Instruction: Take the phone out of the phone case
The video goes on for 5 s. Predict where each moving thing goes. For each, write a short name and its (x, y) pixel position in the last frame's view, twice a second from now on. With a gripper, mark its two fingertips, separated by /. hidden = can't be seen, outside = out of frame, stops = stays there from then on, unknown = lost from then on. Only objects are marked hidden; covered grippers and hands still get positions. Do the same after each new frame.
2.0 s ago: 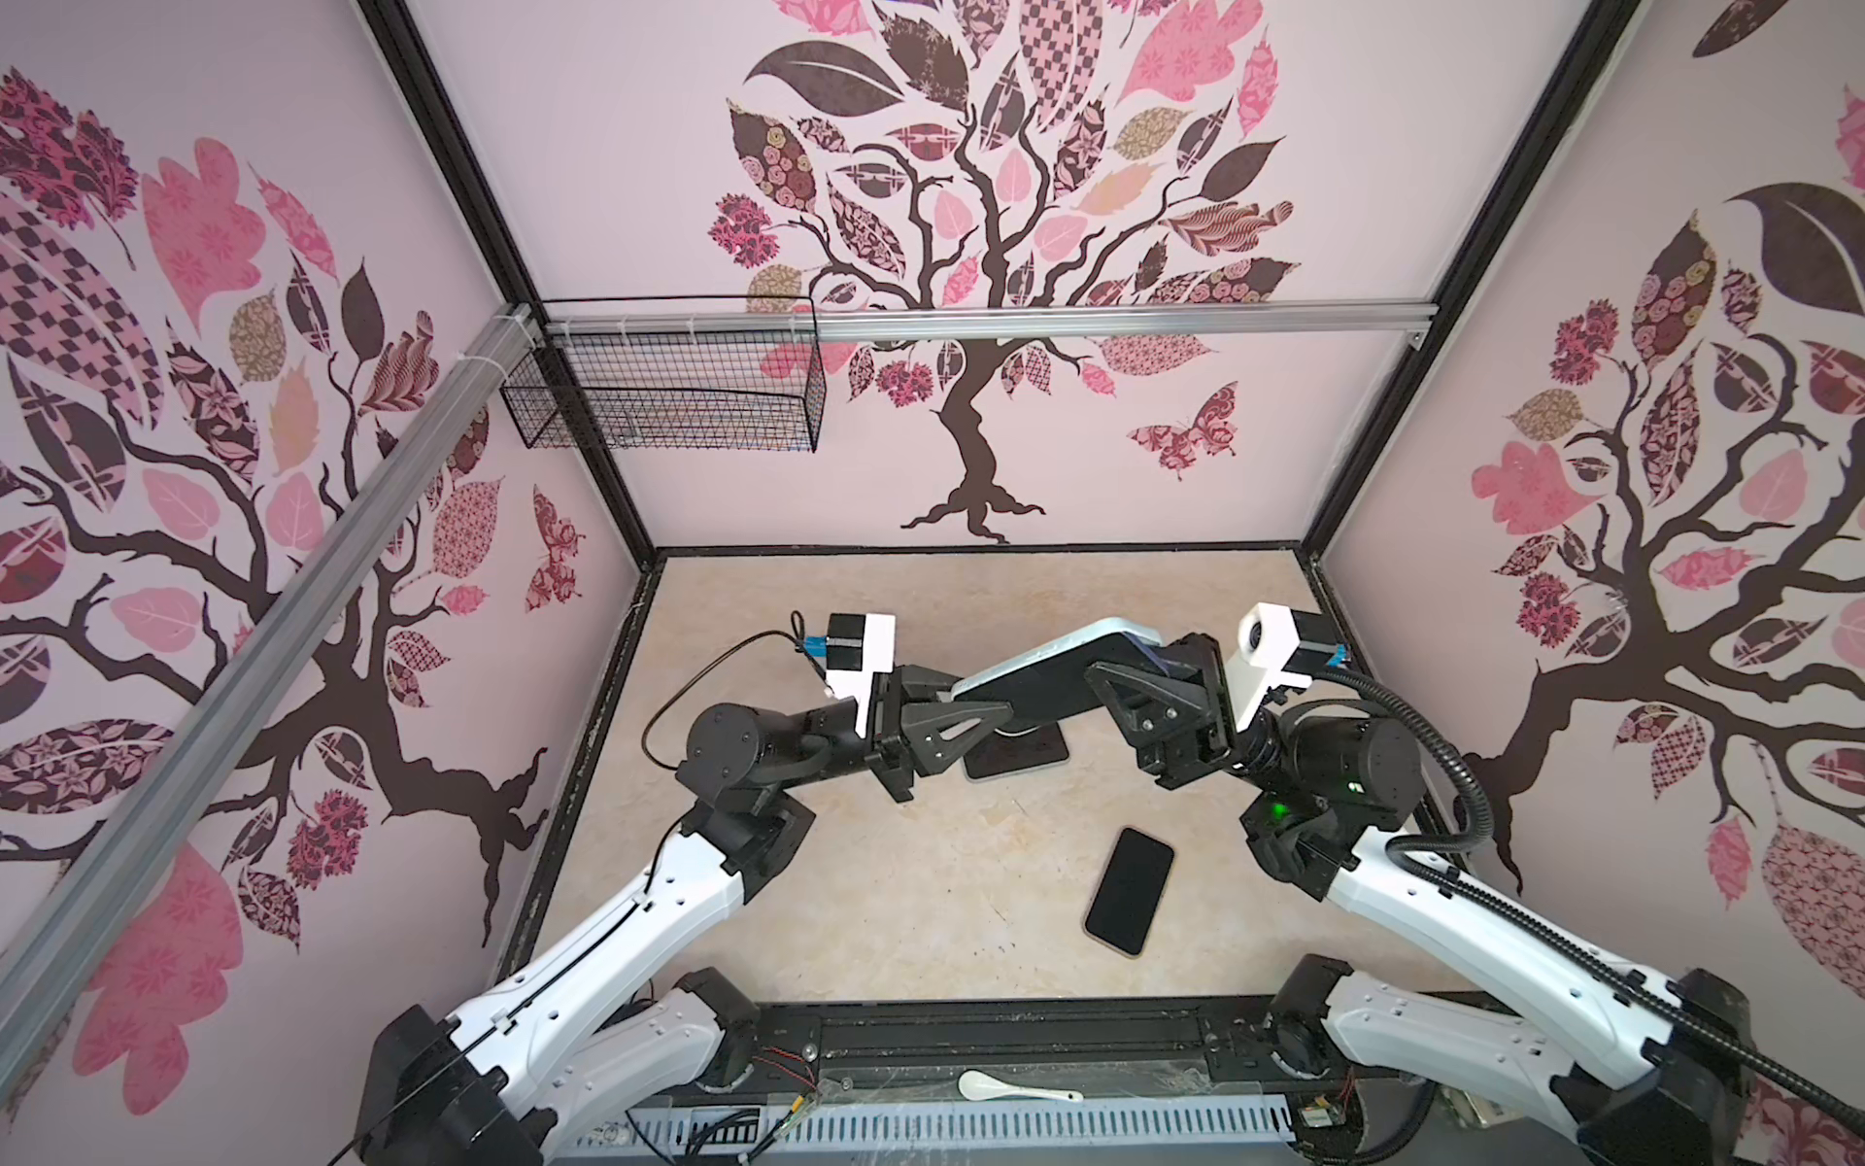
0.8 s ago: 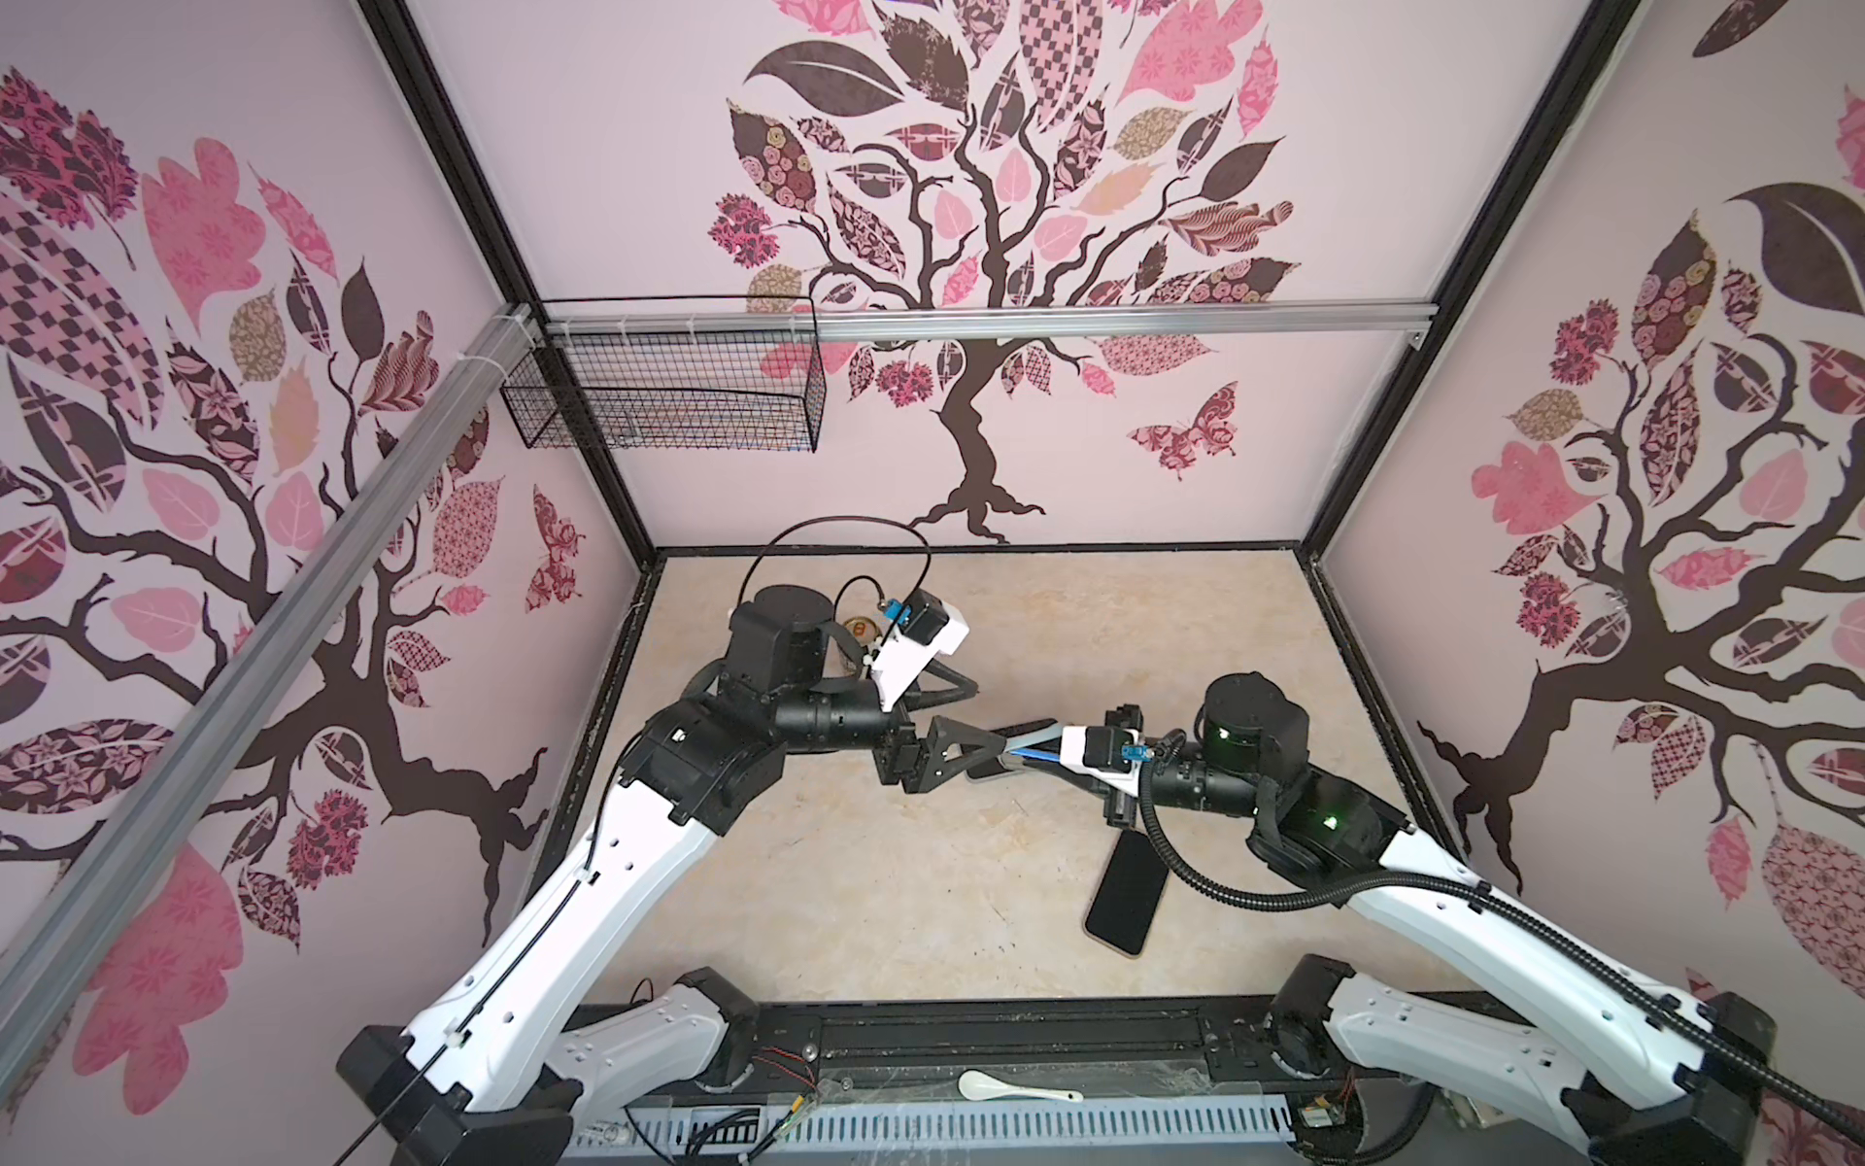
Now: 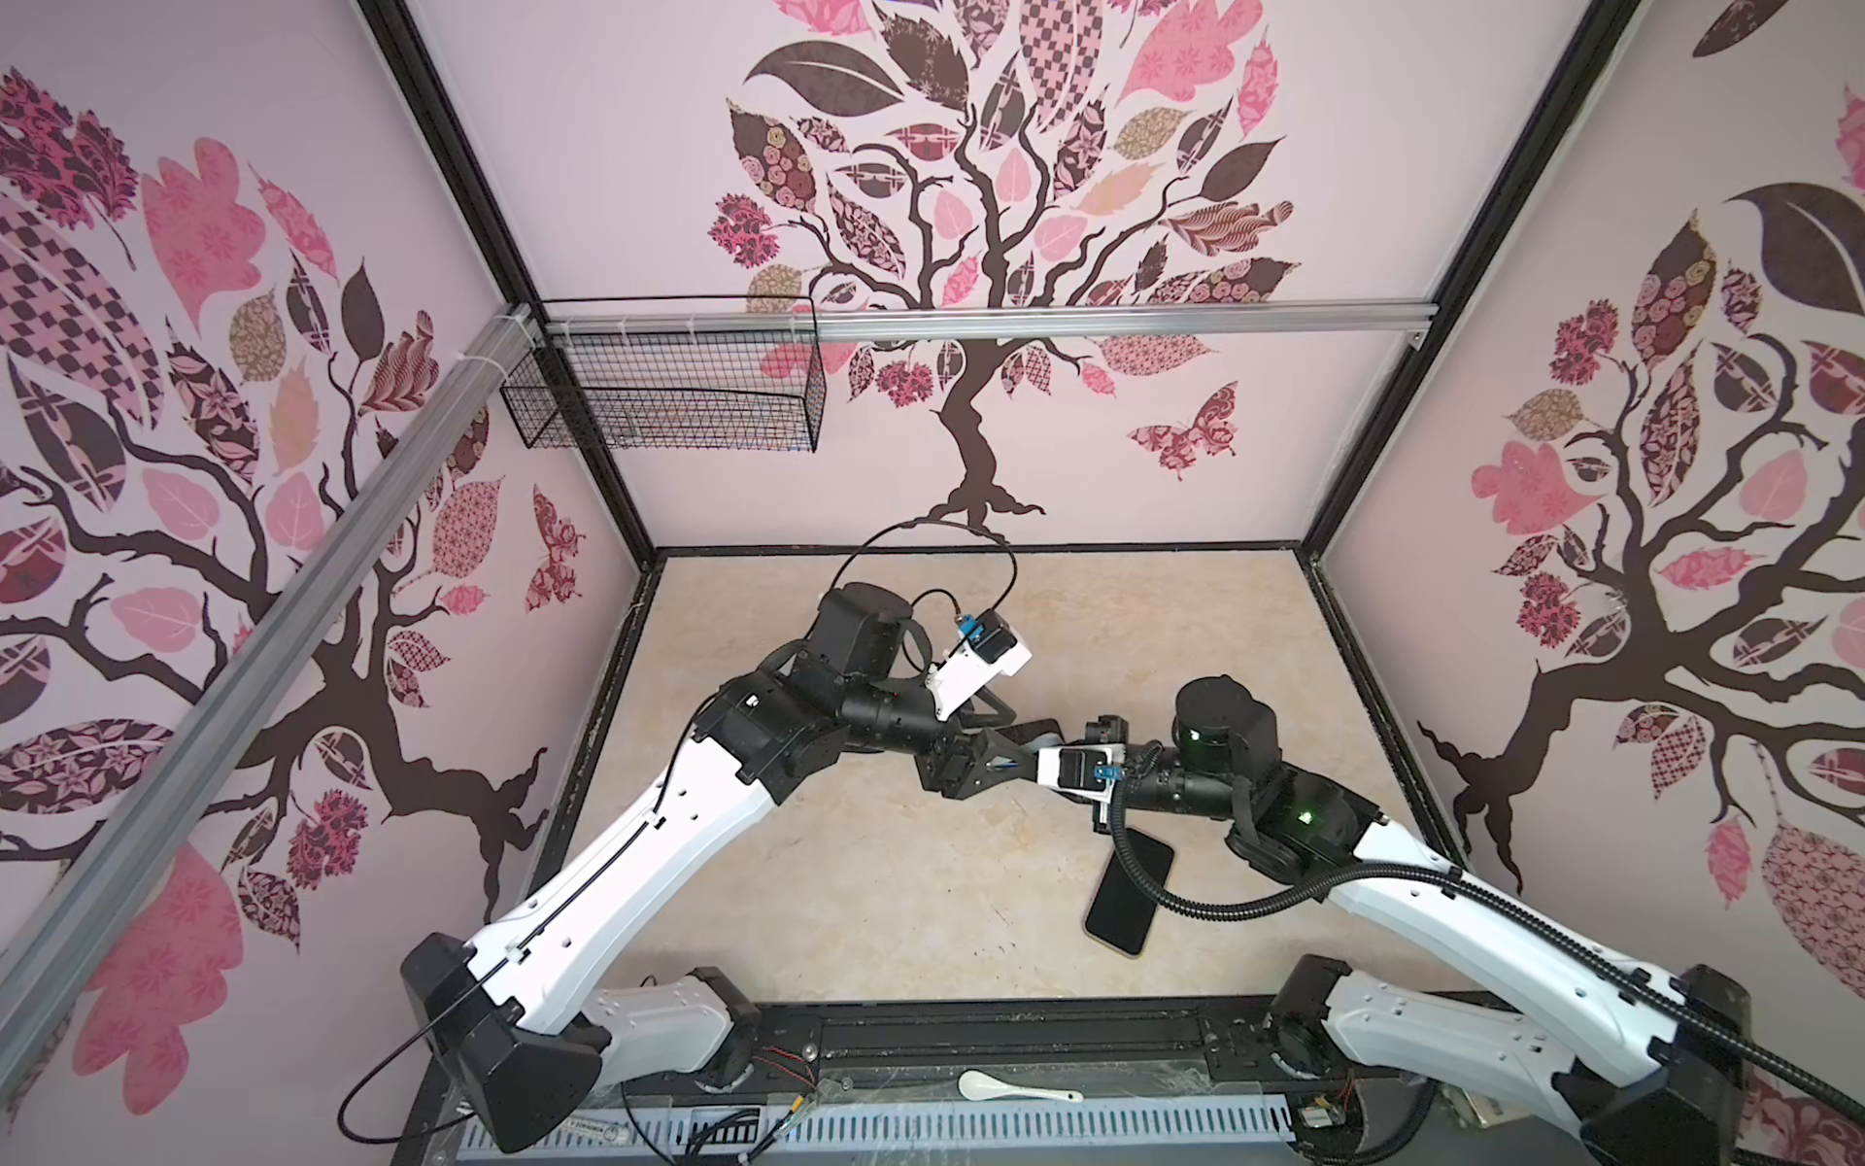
light blue phone case: (1020, 761) (1020, 764) (1018, 764) (1002, 764) (964, 764) (928, 766) (931, 779) (972, 765) (991, 758) (995, 767) (997, 775)
black phone with blue edges: (1029, 767) (1032, 772) (1030, 772) (1031, 777) (1036, 788) (1040, 800) (1079, 800) (1116, 745) (1113, 714) (1111, 725) (1110, 738)
robot's left gripper: (1013, 717)/(1034, 763) (1018, 722)/(1035, 756) (1030, 734)/(1040, 756) (1022, 730)/(1026, 736) (974, 698)/(977, 704) (916, 730)/(920, 734) (915, 743)/(919, 747) (965, 727)/(968, 731) (988, 715)/(991, 718) (994, 720)/(996, 723) (995, 730)/(998, 733)
robot's right gripper: (1015, 771)/(1015, 760) (1015, 779)/(1016, 768) (1014, 781)/(1015, 771) (1013, 787)/(1013, 776) (1021, 796)/(1021, 785) (1021, 779)/(1025, 773) (1049, 770)/(1055, 768) (1116, 701)/(1123, 703) (1104, 688)/(1110, 689) (1105, 698)/(1109, 700) (1100, 713)/(1105, 715)

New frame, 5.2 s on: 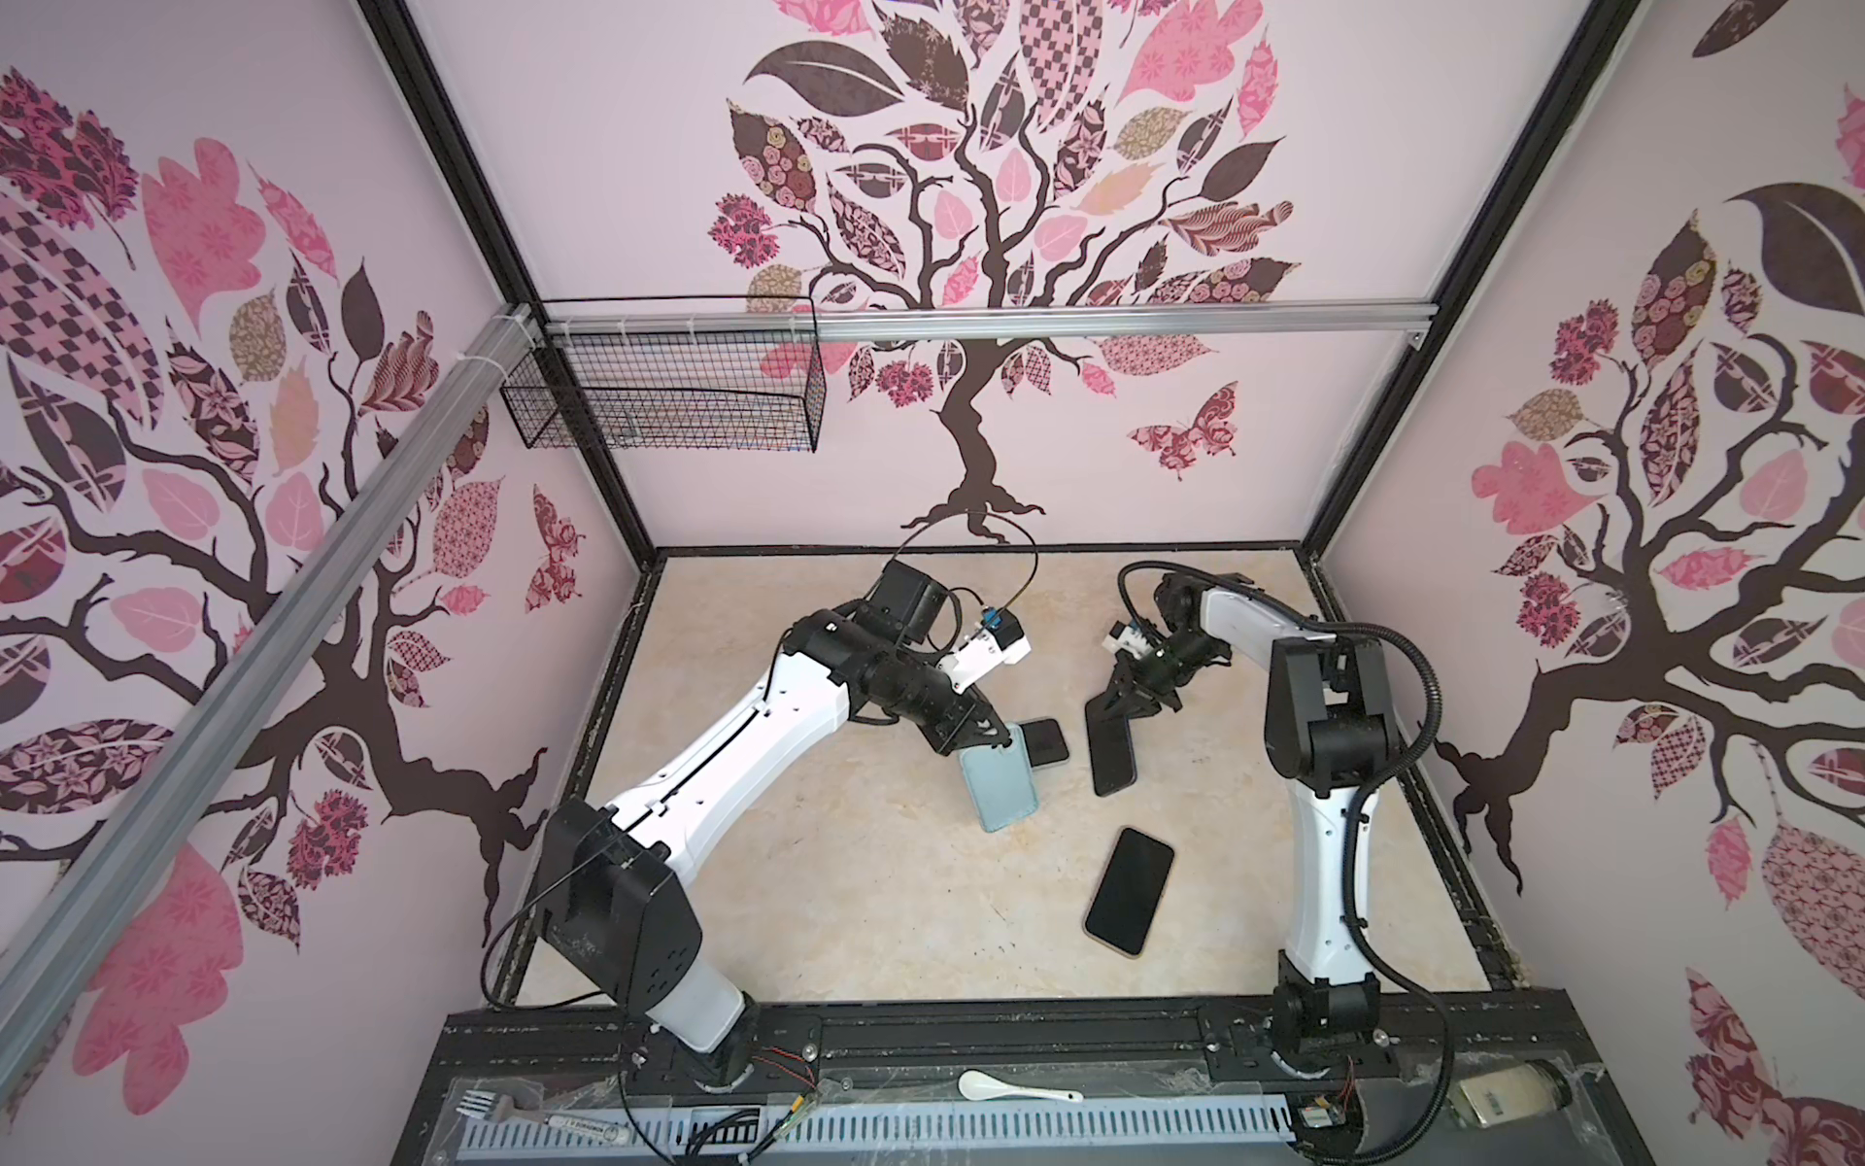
light blue phone case: (997, 778) (991, 784) (988, 787) (980, 796) (973, 805) (971, 812) (980, 815) (980, 816) (979, 817) (988, 809) (1052, 736)
robot's left gripper: (998, 730)/(1001, 734) (994, 738)/(996, 741) (994, 739)/(996, 742) (956, 687)/(958, 689) (930, 713)/(931, 714) (949, 766)/(951, 768) (955, 766)/(956, 768) (955, 768)/(956, 770) (955, 767)/(957, 769) (945, 753)/(961, 769) (894, 706)/(950, 720)
robot's right gripper: (1100, 717)/(1105, 720) (1100, 718)/(1111, 724) (1104, 721)/(1118, 729) (1133, 707)/(1157, 716) (1020, 688)/(1044, 676) (1006, 761)/(1025, 736) (1001, 795)/(1017, 772) (995, 800)/(1010, 778) (1001, 794)/(1006, 787) (1005, 792)/(1006, 791) (1086, 729)/(1088, 729)

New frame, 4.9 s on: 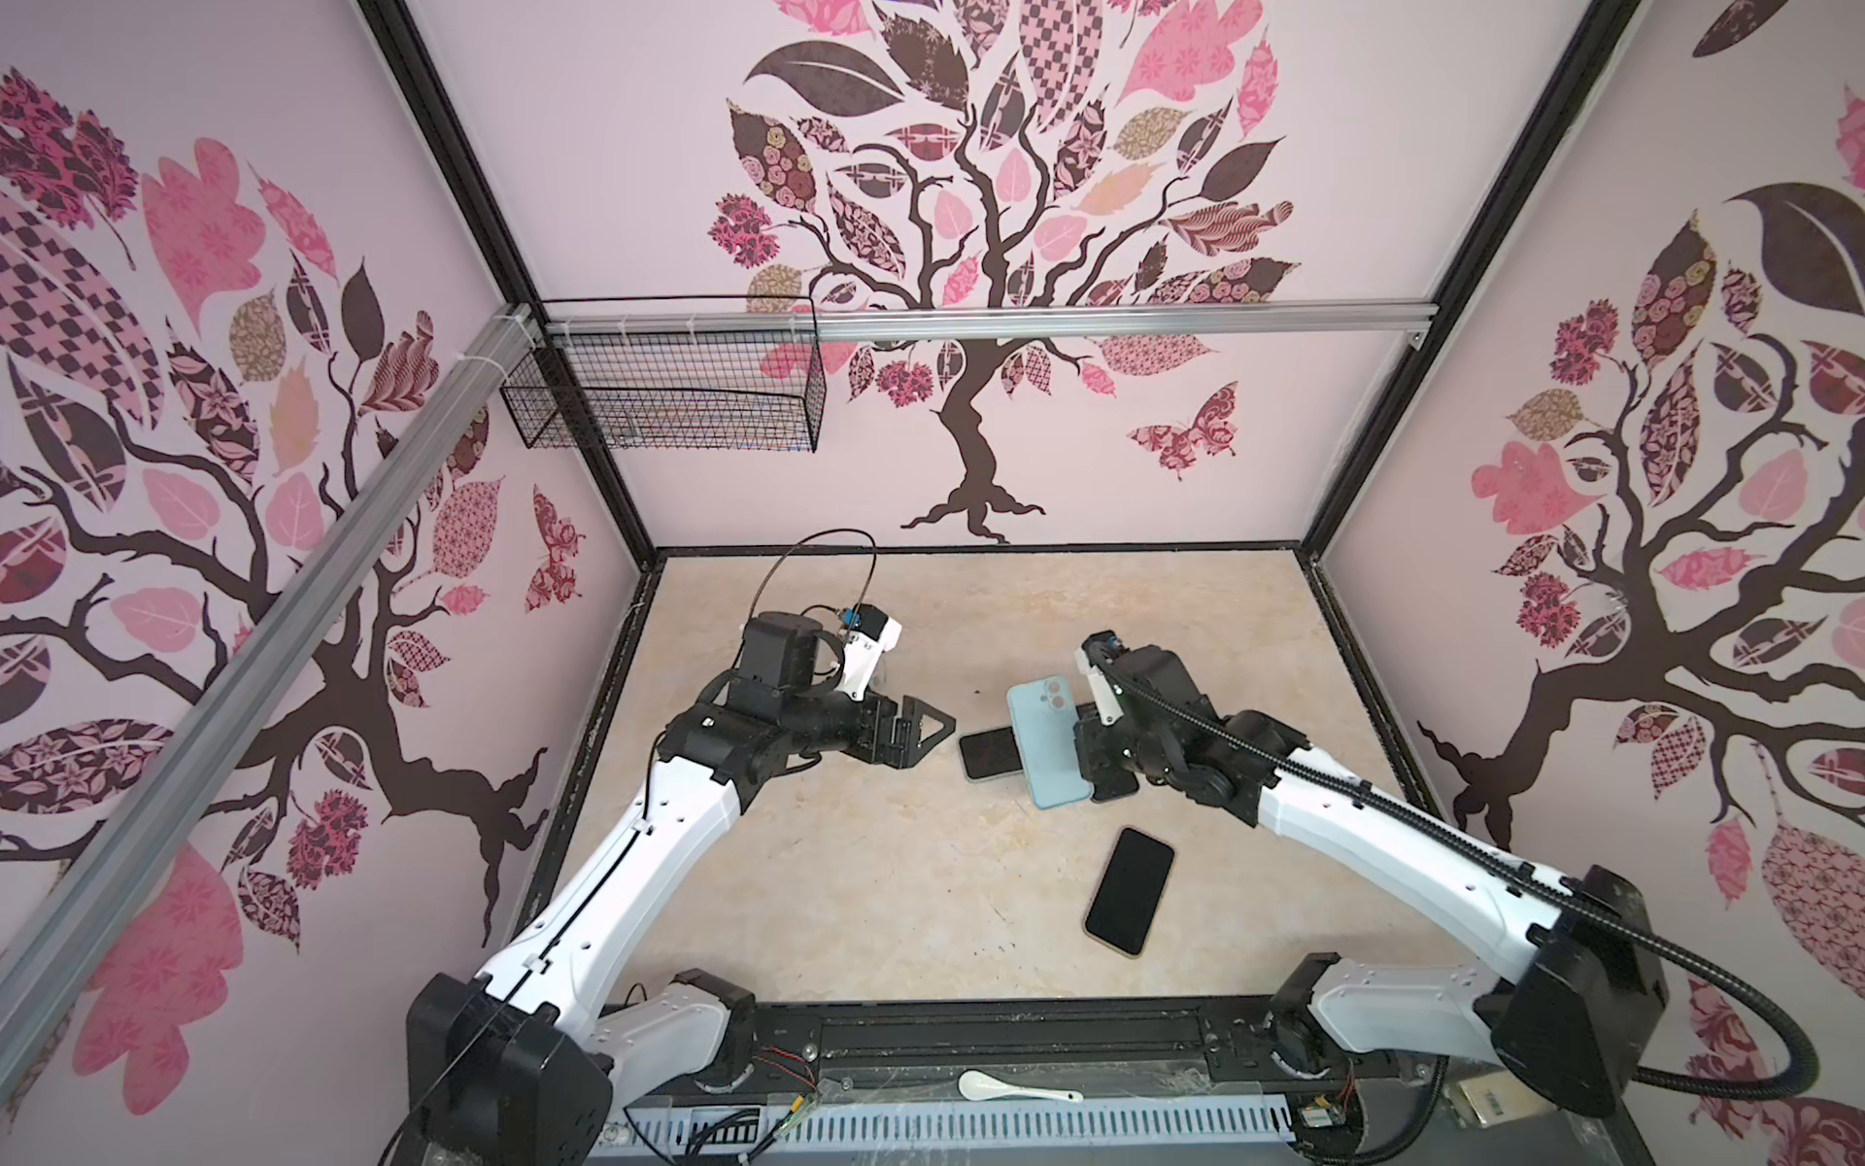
light blue phone case: (1049, 740) (1072, 705) (1081, 653) (1072, 653) (1064, 653) (1067, 668) (1087, 673) stops
robot's left gripper: (898, 708)/(952, 725) (893, 702)/(954, 697) (932, 696)/(995, 694) (952, 703)/(1014, 704) (956, 708)/(1017, 710) (956, 710)/(1018, 713) (958, 713)/(1020, 716) (961, 715)/(1023, 719) (962, 716)/(1023, 719) (935, 713)/(1000, 717) (894, 800)/(962, 796)
robot's right gripper: (1076, 732)/(1077, 732) (1102, 698)/(1103, 698) (1105, 649)/(1106, 649) (1094, 629)/(1095, 629) (1088, 647)/(1089, 647) (1092, 662)/(1093, 662) (1114, 671)/(1115, 671) (1118, 669)/(1119, 669) (1115, 666)/(1121, 667) (1107, 657)/(1136, 662) (1019, 688)/(1054, 685)

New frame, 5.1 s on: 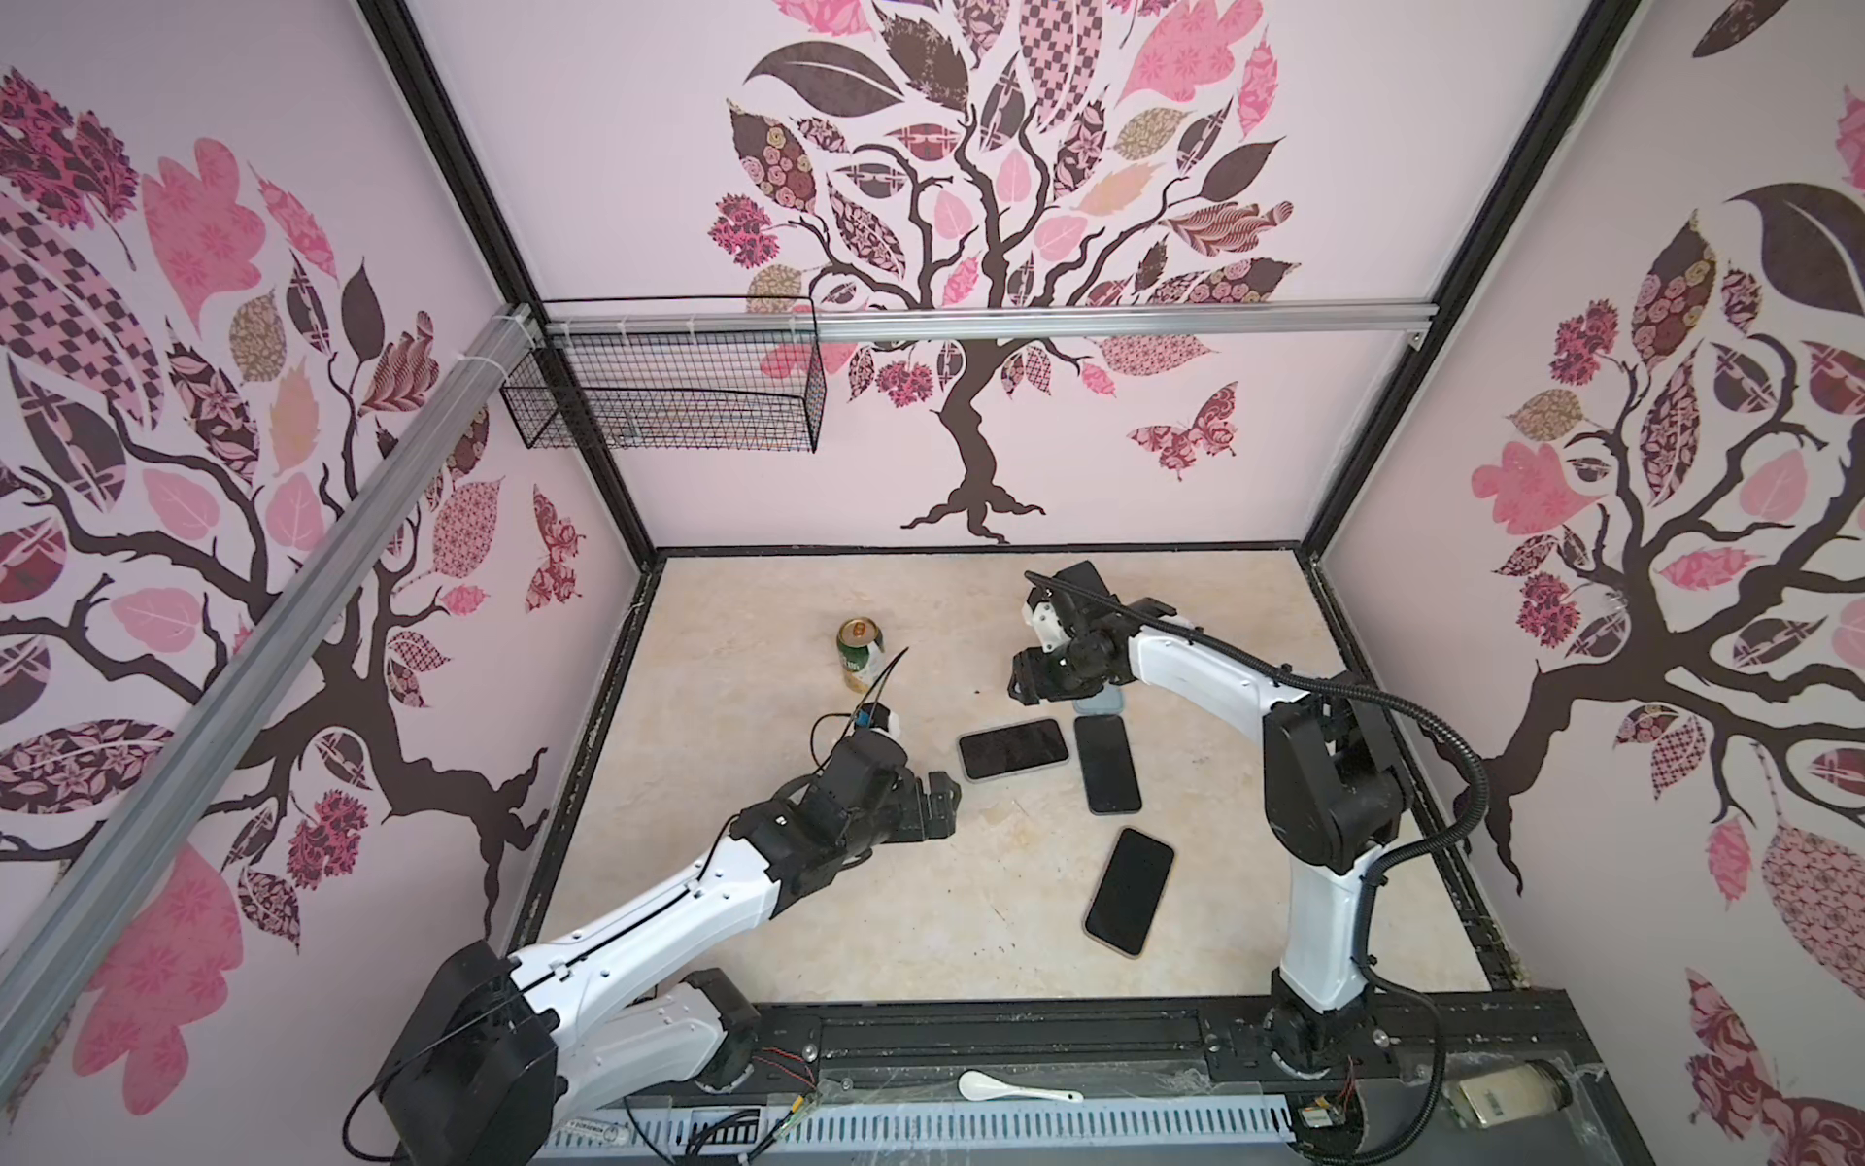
black phone in pale case: (1014, 749) (1014, 749) (1014, 749) (1014, 749) (999, 776) (989, 789) (981, 792) (979, 793) (986, 792) (1002, 788) (1001, 791)
robot's left gripper: (890, 798)/(958, 792) (890, 800)/(957, 793) (869, 803)/(933, 786) (862, 823)/(924, 802) (854, 821)/(915, 798) (816, 810)/(868, 773) (811, 817)/(864, 781) (807, 819)/(862, 783) (815, 820)/(870, 788) (872, 806)/(925, 787) (919, 807)/(969, 800)
robot's right gripper: (1013, 690)/(1047, 687) (1002, 699)/(1041, 695) (996, 717)/(1036, 713) (998, 724)/(1038, 718) (1001, 778)/(1050, 767) (966, 823)/(1021, 791) (937, 784)/(991, 752) (937, 780)/(982, 749) (938, 773)/(982, 749) (978, 746)/(1024, 746) (990, 742)/(1030, 765)

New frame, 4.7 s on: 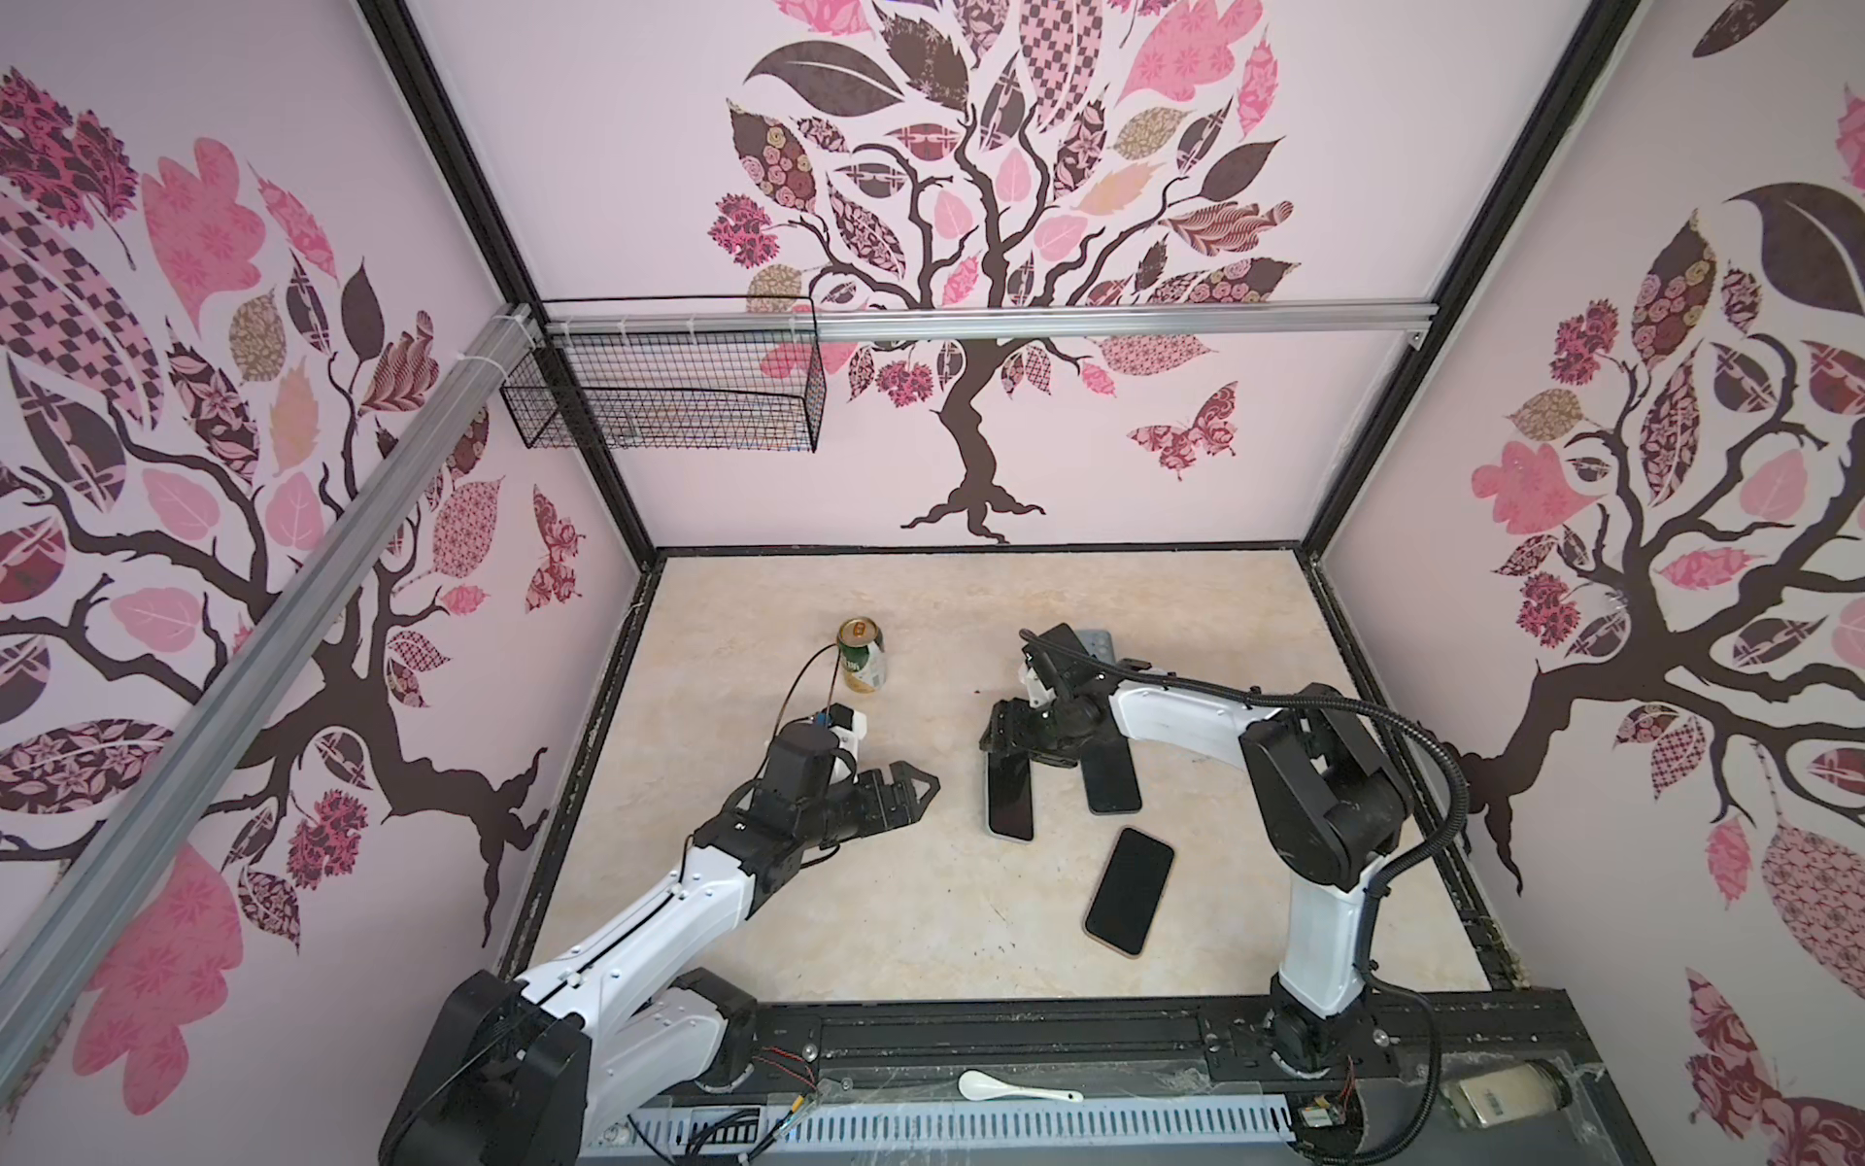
black phone in pale case: (1008, 787) (993, 788) (979, 781) (977, 781) (976, 777) (967, 764) (954, 749) (957, 747) (979, 768) stops
robot's left gripper: (887, 801)/(938, 785) (924, 802)/(973, 794) (939, 801)/(969, 798) (952, 796)/(967, 795) (959, 799)/(966, 799) (952, 780)/(959, 780) (932, 775)/(940, 775) (921, 770)/(927, 772) (946, 779)/(951, 786) (947, 758)/(949, 766) (931, 777)/(932, 785)
robot's right gripper: (983, 745)/(1028, 755) (987, 736)/(1023, 763) (982, 727)/(1011, 761) (981, 726)/(1008, 763) (983, 728)/(1009, 764) (982, 673)/(1025, 708) (1044, 678)/(1102, 665) (1033, 750)/(1064, 691) (1057, 816)/(1067, 750) (1058, 835)/(1056, 775) (1060, 834)/(1056, 776)

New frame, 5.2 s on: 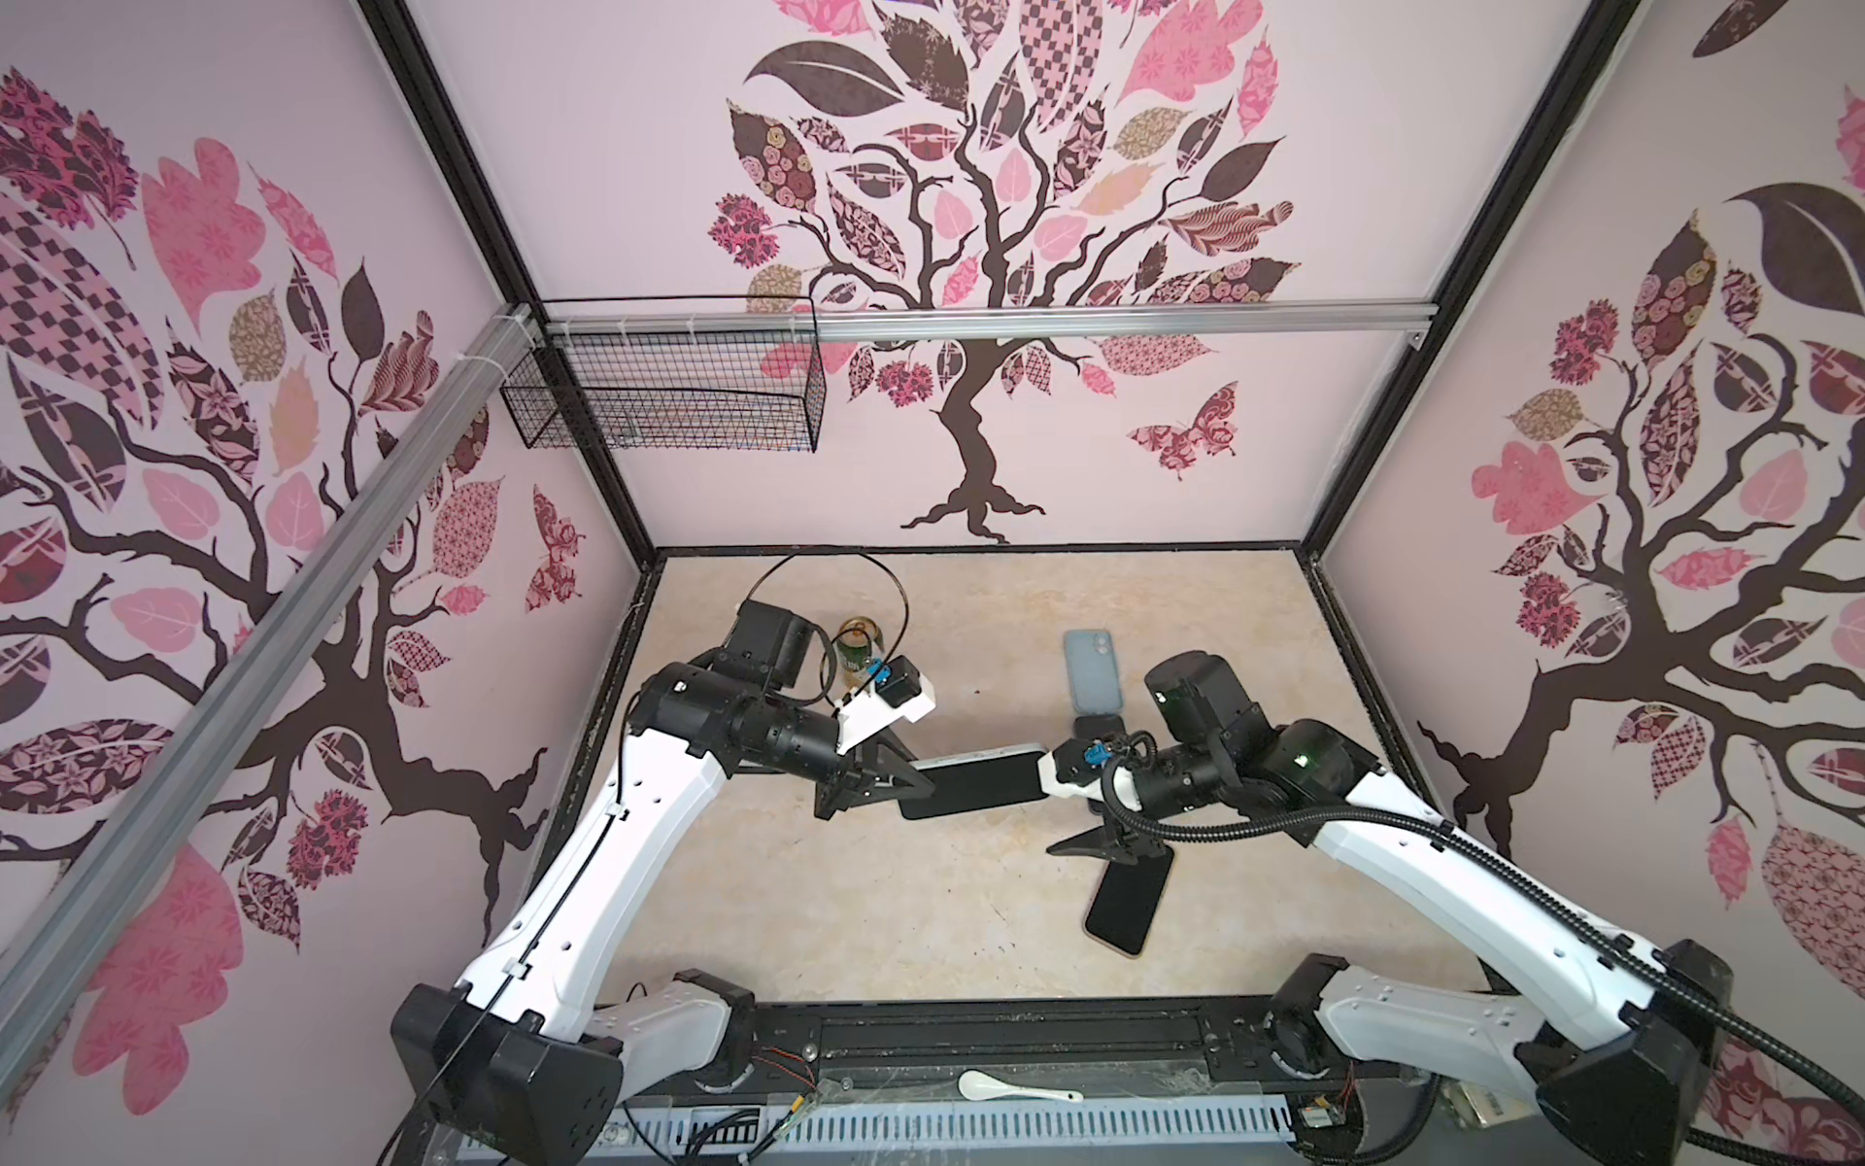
black phone in pale case: (970, 781) (970, 781) (970, 787) (970, 792) (972, 795) (974, 797) (964, 802) (966, 800) (981, 779) (963, 751) (962, 714)
robot's left gripper: (928, 778)/(928, 787) (926, 779)/(927, 788) (925, 782)/(926, 791) (925, 784)/(926, 793) (928, 785)/(929, 794) (936, 776)/(935, 785) (932, 778)/(931, 785) (933, 781)/(932, 788) (946, 770)/(946, 777) (918, 757)/(919, 766) (919, 728)/(921, 736)
robot's right gripper: (1051, 849)/(1042, 792) (1043, 837)/(1037, 799) (1040, 829)/(1035, 804) (1035, 824)/(1032, 807) (1038, 825)/(1036, 816) (1038, 835)/(1036, 826) (1029, 848)/(1026, 838) (1027, 833)/(1026, 825) (1043, 802)/(1043, 795) (1051, 765)/(1057, 735) (1058, 753)/(1072, 705)

